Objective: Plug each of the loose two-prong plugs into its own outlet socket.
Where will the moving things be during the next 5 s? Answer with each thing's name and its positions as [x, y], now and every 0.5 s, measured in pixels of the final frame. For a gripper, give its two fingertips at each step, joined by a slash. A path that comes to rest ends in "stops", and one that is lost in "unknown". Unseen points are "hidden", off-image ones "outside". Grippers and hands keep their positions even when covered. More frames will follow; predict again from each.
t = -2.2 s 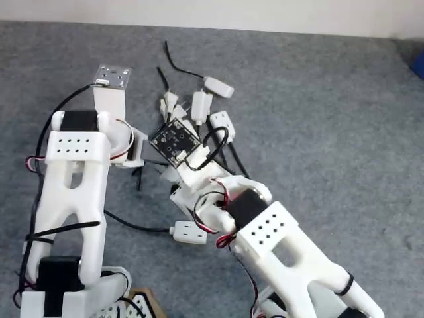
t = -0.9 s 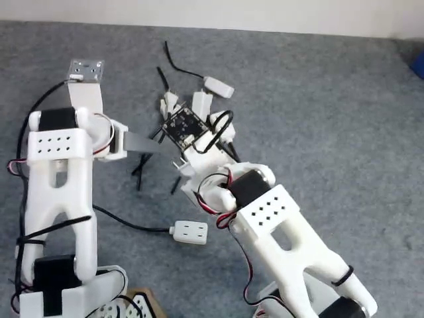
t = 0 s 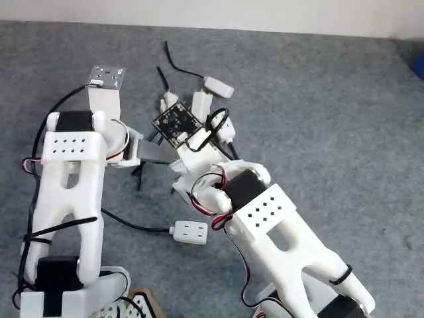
white two-prong plug with black cord: [181, 169] [179, 170] [190, 178] [201, 186] [208, 191] [203, 184] [203, 184] [206, 186] [208, 184] [212, 178] [211, 179]
left gripper: [176, 160]/[174, 164] [174, 162]/[172, 166] [166, 158]/[164, 162] [158, 154]/[156, 158] [152, 150]/[150, 154] stops
right gripper: [178, 174]/[186, 165] [176, 174]/[184, 165] [185, 180]/[194, 172] [194, 187]/[203, 178] [201, 191]/[210, 183] [200, 188]/[209, 179] [199, 188]/[207, 178] [199, 189]/[206, 178] [199, 186]/[205, 175] [201, 180]/[209, 170] [200, 182]/[207, 172]

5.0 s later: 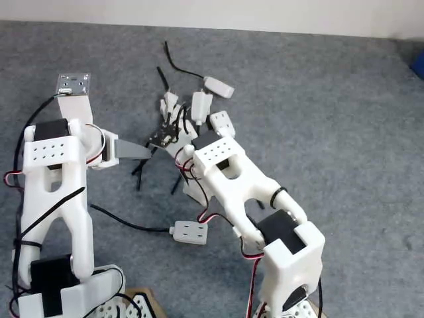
white two-prong plug with black cord: [211, 179] hidden hidden [181, 168] [176, 171] [179, 176] [179, 181] hidden hidden hidden [179, 203]
left gripper: [152, 153]/[150, 158] [152, 153]/[150, 158] [152, 153]/[150, 158] [157, 150]/[155, 155] [169, 158]/[167, 163] [173, 169]/[171, 173] [176, 172]/[173, 176] [145, 157]/[143, 162] [117, 162]/[115, 168] [109, 166]/[108, 173] [111, 167]/[109, 174]
right gripper: [200, 182]/[207, 172] [195, 179]/[203, 169] [190, 177]/[198, 167] [177, 172]/[186, 163] [173, 176]/[181, 167] [175, 181]/[184, 171] [177, 186]/[185, 176] [171, 185]/[178, 174] [163, 192]/[167, 180] [166, 203]/[168, 191] [171, 210]/[172, 198]

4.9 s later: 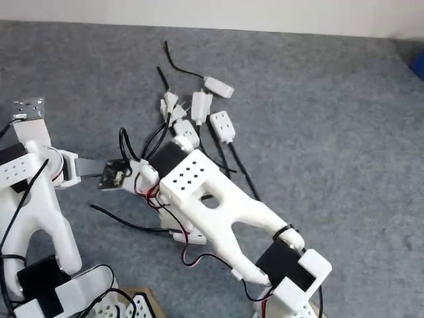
white two-prong plug with black cord: [179, 203] [180, 205] [179, 203] [179, 203] [179, 203] hidden [182, 211] [184, 211] [185, 208] [189, 196] [193, 182]
left gripper: [111, 167]/[109, 174] [111, 167]/[109, 174] [111, 167]/[109, 174] [111, 167]/[109, 174] [111, 167]/[109, 174] [111, 167]/[109, 174] [111, 167]/[109, 174] [97, 162]/[95, 167] [75, 152]/[70, 158] [96, 152]/[91, 157] [128, 155]/[125, 160]
right gripper: [170, 209]/[172, 197] [172, 212]/[173, 200] [170, 209]/[171, 197] [170, 210]/[171, 198] [171, 212]/[172, 200] [174, 215]/[174, 203] [174, 217]/[174, 205] [176, 218]/[175, 206] [177, 217]/[174, 205] [182, 205]/[182, 193] [188, 189]/[192, 178]

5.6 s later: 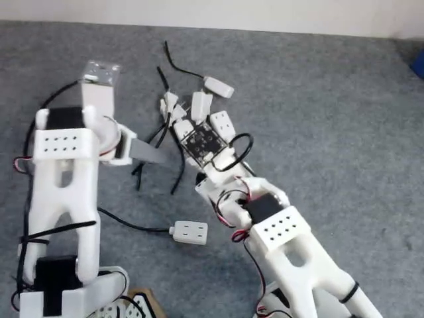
white two-prong plug with black cord: [198, 164] [208, 202] [209, 208] [207, 202] [202, 200] [199, 199] [198, 197] [197, 190] [184, 165] [175, 149] [173, 151]
left gripper: [167, 158]/[164, 162] [175, 172]/[172, 176] [162, 168]/[160, 172] [149, 162]/[147, 166] [146, 164]/[144, 169] [142, 162]/[140, 166] [138, 158]/[136, 163] [136, 156]/[134, 161] [135, 146]/[133, 151] [155, 144]/[152, 149] [169, 150]/[166, 154]
right gripper: [195, 170]/[203, 160] [205, 207]/[214, 198] [205, 213]/[214, 203] [201, 205]/[210, 195] [197, 203]/[206, 194] [194, 201]/[203, 192] [193, 200]/[201, 190] [192, 193]/[201, 183] [179, 169]/[187, 160] [171, 154]/[180, 144] [171, 156]/[180, 147]

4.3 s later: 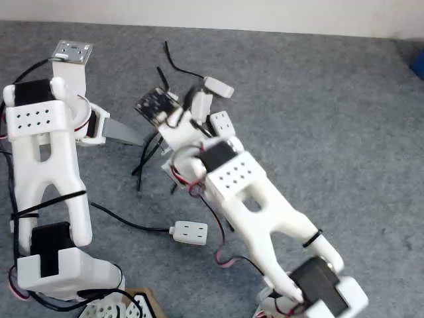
white two-prong plug with black cord: [174, 152] [177, 144] [168, 160] [168, 162] [168, 163] [167, 164] hidden hidden hidden hidden hidden
left gripper: [144, 141]/[142, 146] [170, 149]/[168, 154] [166, 150]/[163, 154] [167, 151]/[164, 155] [166, 152]/[164, 156] [164, 152]/[161, 156] [143, 136]/[141, 140] [123, 137]/[121, 142] [75, 133]/[72, 139] [66, 136]/[63, 141] [69, 140]/[67, 146]
right gripper: [170, 156]/[179, 147] [174, 150]/[183, 140] [166, 166]/[175, 156] [166, 167]/[175, 158] [166, 169]/[175, 159] [165, 170]/[174, 160] [182, 175]/[191, 165] [170, 184]/[177, 173] [166, 204]/[166, 192] [169, 218]/[166, 206] [172, 179]/[181, 170]

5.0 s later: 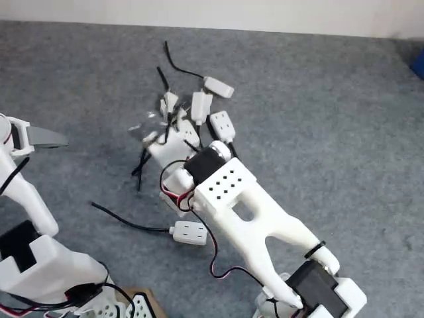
white two-prong plug with black cord: hidden hidden hidden hidden hidden [229, 215] [227, 214] [197, 182] [186, 171] [177, 174] [175, 180]
left gripper: [69, 140]/[67, 146] [91, 146]/[89, 152] [101, 146]/[100, 151] [101, 146]/[100, 151] [101, 146]/[100, 151] [101, 146]/[99, 151] [101, 146]/[99, 151] [105, 142]/[104, 147] [133, 146]/[131, 152] [152, 167]/[149, 172] [163, 178]/[161, 184]
right gripper: [172, 179]/[181, 170] [179, 165]/[187, 156] [204, 187]/[211, 177] [214, 208]/[219, 197] [214, 208]/[219, 197] [217, 215]/[223, 203] [216, 213]/[223, 203] [191, 184]/[199, 175] [181, 175]/[190, 166] [172, 178]/[182, 169] [170, 183]/[179, 175]

